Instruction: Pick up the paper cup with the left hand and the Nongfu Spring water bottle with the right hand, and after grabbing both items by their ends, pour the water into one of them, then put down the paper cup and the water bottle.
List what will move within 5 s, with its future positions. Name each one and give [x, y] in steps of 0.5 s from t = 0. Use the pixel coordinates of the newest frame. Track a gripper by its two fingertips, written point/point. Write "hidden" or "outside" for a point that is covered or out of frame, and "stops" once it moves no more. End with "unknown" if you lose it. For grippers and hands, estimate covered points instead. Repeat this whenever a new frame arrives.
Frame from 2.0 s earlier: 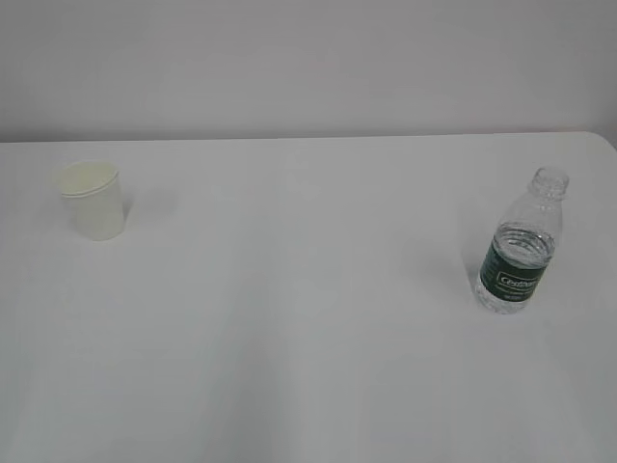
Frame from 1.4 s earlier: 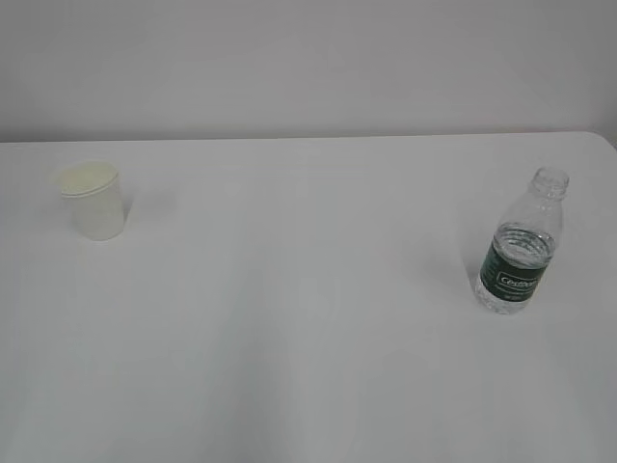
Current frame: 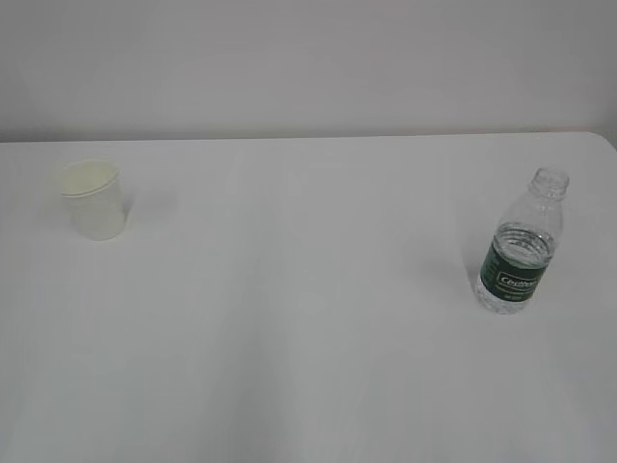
robot's right gripper: outside outside outside outside outside outside outside outside outside outside [601, 179]/outside

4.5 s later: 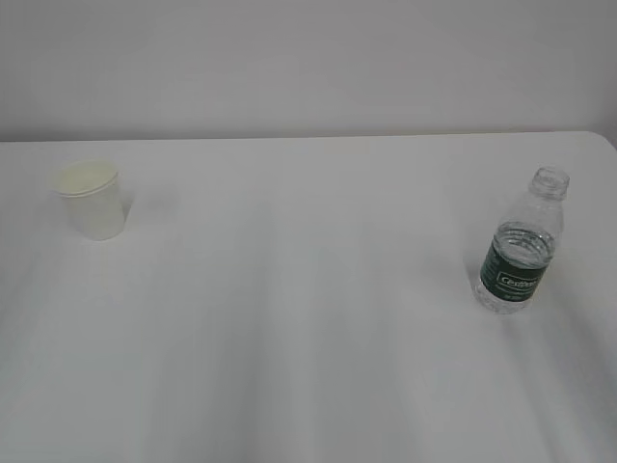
robot's left gripper: outside outside outside/[6, 252] outside/[18, 316] outside/[24, 300] outside/[17, 277] outside/[12, 262] outside/[17, 289] outside/[29, 298] outside/[25, 292] outside/[26, 286]
robot's right gripper: outside [600, 180]/outside [588, 245]/outside [570, 300]/outside [541, 300]/[591, 283] [544, 306]/[595, 293] [559, 308]/[610, 299] [559, 309]/[610, 300] [538, 316]/[597, 301] [546, 313]/[607, 299] [537, 328]/[595, 317]

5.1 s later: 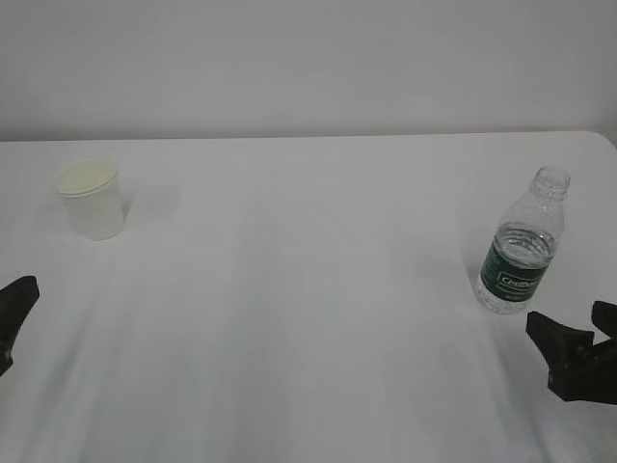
clear water bottle with green label: [522, 244] [522, 244] [522, 244] [522, 244] [522, 244] [522, 244] [522, 244] [521, 243] [519, 242] [515, 240] [509, 234]
robot's left gripper: outside/[28, 285] outside/[50, 326] outside/[54, 300] [6, 269]/[64, 271] stops
robot's right gripper: [534, 325]/[590, 314] [525, 303]/[581, 293] [516, 305]/[571, 295] [511, 287]/[565, 278] [500, 286]/[551, 277] [491, 273]/[541, 265] [482, 268]/[531, 260] [478, 266]/[526, 258] [481, 265]/[516, 259] [479, 269]/[513, 261] [479, 252]/[514, 242]

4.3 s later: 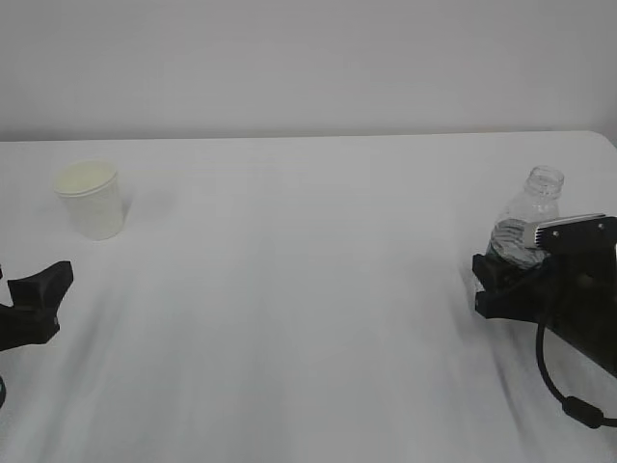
clear water bottle with green label: [518, 242] [512, 236] [506, 231] [503, 219] [506, 212] [501, 207] [491, 200] [482, 196] [472, 192] [468, 190] [465, 190]
robot's left gripper: [6, 270]/[64, 271] [6, 270]/[64, 271] [6, 270]/[64, 271] [11, 269]/[68, 272] [15, 269]/[72, 273] [18, 269]/[74, 274] [22, 269]/[76, 274] [22, 269]/[76, 274] [22, 269]/[76, 274] [22, 269]/[76, 275] [15, 270]/[69, 274]
robot's right gripper: [479, 266]/[514, 259] [485, 251]/[520, 243] [466, 259]/[499, 246] [457, 247]/[490, 230] [462, 236]/[495, 217] [455, 247]/[486, 227] [446, 235]/[475, 214] [442, 239]/[471, 217] [429, 232]/[456, 208] [420, 229]/[445, 205] [421, 230]/[446, 205]

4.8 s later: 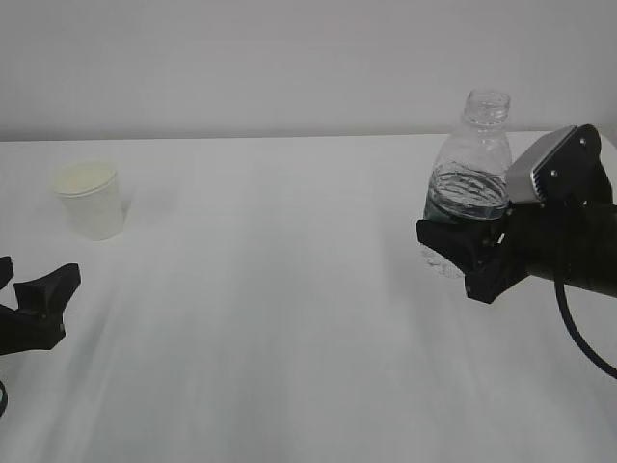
robot's left gripper: [17, 269]/[72, 274] [36, 277]/[87, 281] [10, 258]/[59, 261] [19, 246]/[65, 250] [33, 243]/[77, 246] [43, 245]/[85, 248] [47, 231]/[89, 235] [49, 224]/[91, 227] [51, 206]/[93, 208] [60, 219]/[100, 220] [68, 205]/[112, 206]

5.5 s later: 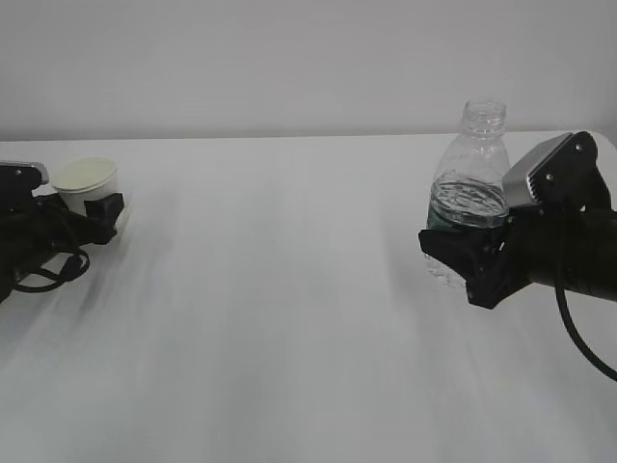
white paper cup: [92, 197] [93, 194] [95, 188] [108, 185] [136, 193] [164, 201] [217, 221] [290, 259] [330, 283] [343, 294] [343, 298]
clear water bottle with green label: [467, 198] [467, 198] [467, 198] [466, 199] [465, 201] [464, 204] [462, 206] [460, 215] [454, 212] [438, 203] [414, 190]
robot's left gripper: [74, 198]/[117, 200] [80, 192]/[118, 194] [88, 184]/[124, 188] [98, 179]/[134, 187] [133, 184]/[162, 197] [162, 201]/[183, 221] [231, 213]/[248, 241] [302, 247]/[317, 285] [352, 276]/[369, 322] [350, 282]/[367, 327] [349, 284]/[366, 330]
robot's right gripper: [424, 240]/[449, 217] [424, 240]/[449, 217] [424, 240]/[449, 217] [424, 240]/[448, 217] [423, 240]/[448, 217] [422, 244]/[446, 220] [420, 249]/[443, 224] [420, 258]/[442, 231] [417, 265]/[437, 236] [408, 247]/[426, 217] [379, 238]/[395, 204]

